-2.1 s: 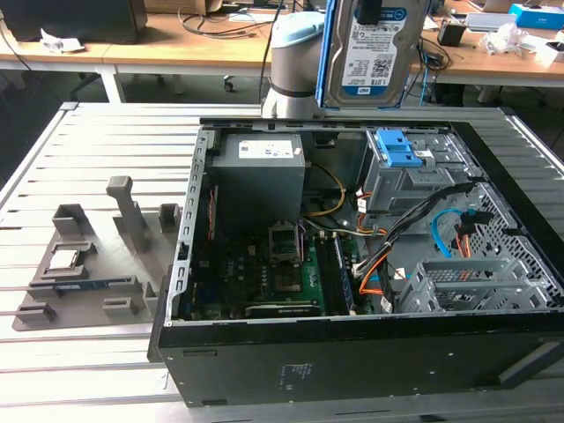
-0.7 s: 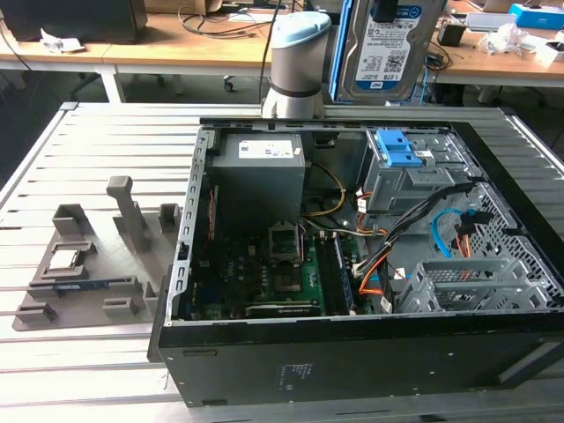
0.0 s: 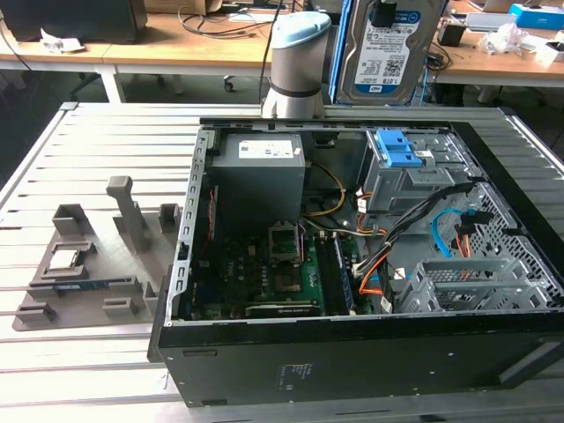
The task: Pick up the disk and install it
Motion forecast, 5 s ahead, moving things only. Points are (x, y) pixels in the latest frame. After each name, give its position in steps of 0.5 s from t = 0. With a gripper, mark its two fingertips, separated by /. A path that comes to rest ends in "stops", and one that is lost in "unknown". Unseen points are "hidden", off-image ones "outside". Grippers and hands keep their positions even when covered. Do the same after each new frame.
hard disk in blue caddy: (383, 41) (386, 44) (388, 47) (389, 50) (388, 53) (385, 56) (387, 60) (388, 63) (390, 67) (392, 71) (395, 75)
black two-finger gripper: (382, 26)/(379, 19) (383, 28)/(381, 22) (385, 31)/(382, 24) (386, 35)/(383, 28) (384, 38)/(381, 31) (380, 42)/(377, 35) (381, 46)/(378, 39) (382, 50)/(380, 43) (384, 55)/(381, 47) (386, 60)/(383, 51) (388, 64)/(386, 56)

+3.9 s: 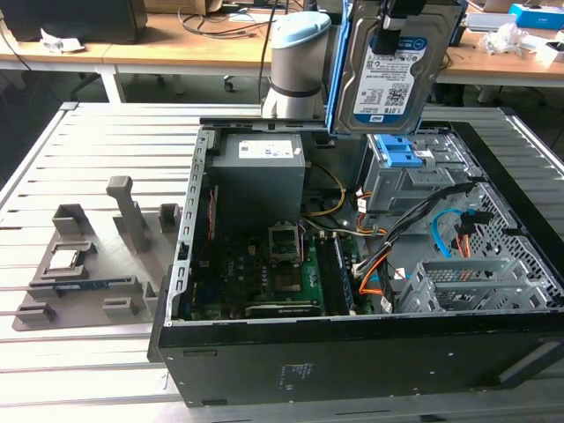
hard disk in blue caddy: (389, 66) (392, 70) (394, 74) (397, 78) (399, 82) (402, 86) (404, 90) (406, 94) (408, 98) (410, 102) (411, 107)
black two-finger gripper: (383, 54)/(381, 46) (386, 59)/(383, 50) (388, 63)/(385, 55) (390, 68)/(387, 60) (392, 73)/(390, 64) (394, 78)/(391, 69) (396, 83)/(393, 73) (398, 87)/(394, 77) (400, 91)/(396, 81) (402, 96)/(398, 86) (404, 101)/(400, 91)

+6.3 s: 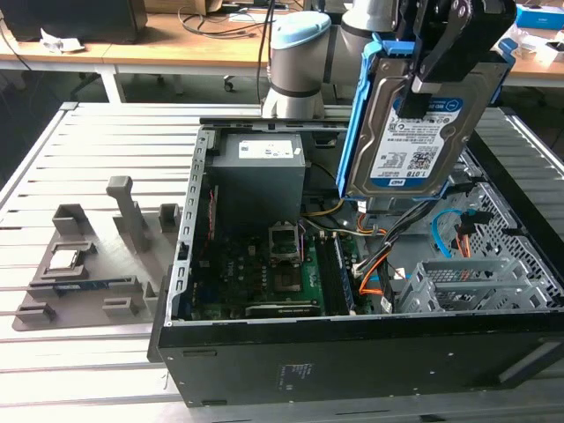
hard disk in blue caddy: (419, 121) (421, 126) (423, 130) (426, 135) (429, 142) (433, 151) (440, 165) (445, 173) (447, 177) (449, 178) (460, 178)
black two-finger gripper: (411, 116)/(406, 105) (413, 122)/(408, 110) (415, 127)/(410, 115) (417, 131)/(412, 119) (420, 139)/(416, 127) (424, 150)/(419, 137) (432, 166)/(426, 152) (437, 176)/(431, 161) (438, 180)/(433, 164) (440, 182)/(435, 166) (452, 182)/(446, 166)

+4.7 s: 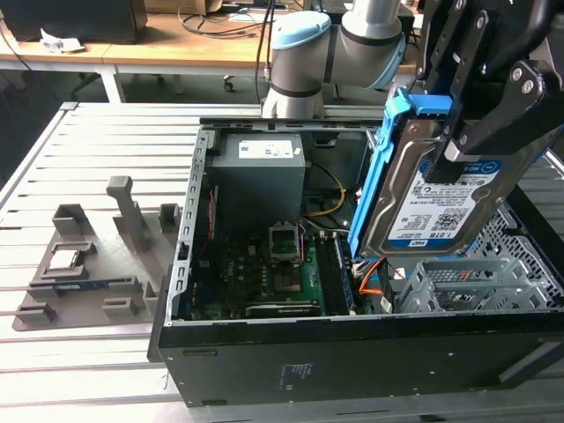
hard disk in blue caddy: (449, 178) (467, 178) (490, 178) (513, 178) (532, 179) (550, 180) (558, 183) (560, 186) (561, 189) (562, 192) (562, 196)
black two-finger gripper: (441, 182)/(435, 166) (460, 182)/(454, 166) (484, 182)/(477, 166) (511, 182)/(502, 166) (533, 182)/(525, 166) (555, 182)/(548, 166) outside outside outside outside outside

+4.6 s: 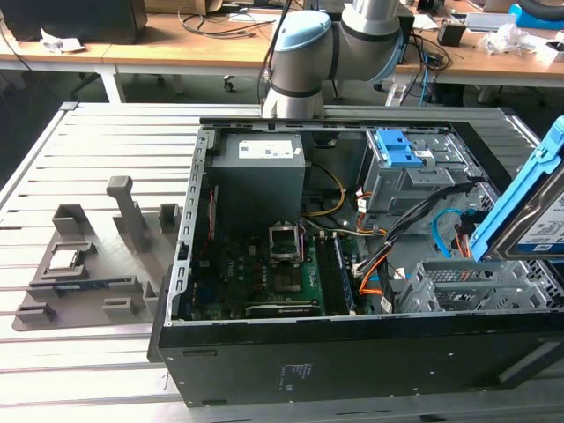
hard disk in blue caddy: (562, 193) (562, 197) (562, 200) (557, 201) (540, 200) (530, 201) (522, 203) (519, 208) (515, 212) (512, 216) (508, 221)
black two-finger gripper: outside outside outside outside (549, 202)/(540, 188) (540, 203)/(531, 189) (533, 206)/(525, 192) (530, 210)/(522, 196) (526, 214)/(519, 200) (523, 217)/(515, 204) (520, 222)/(512, 208)

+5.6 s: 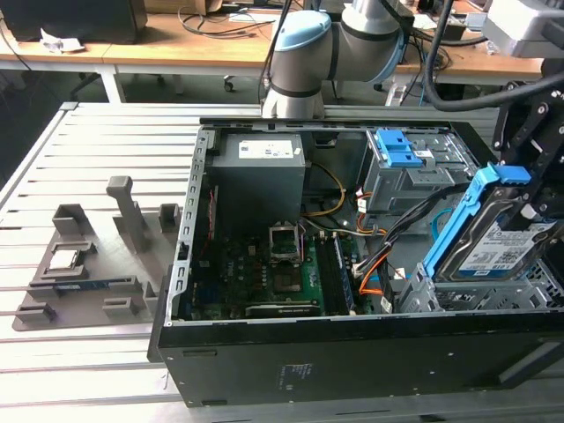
hard disk in blue caddy: (502, 228) (495, 237) (490, 245) (486, 252) (483, 256) (478, 262) (468, 279) (462, 289) stops
black two-finger gripper: (513, 229)/(506, 216) (505, 239)/(498, 226) (499, 248)/(492, 234) (493, 255)/(487, 241) (490, 259)/(483, 246) (486, 262)/(478, 247) (482, 257)/(469, 237) (482, 252)/(466, 228) (489, 245)/(472, 221) (495, 233)/(478, 211) (498, 226)/(481, 205)

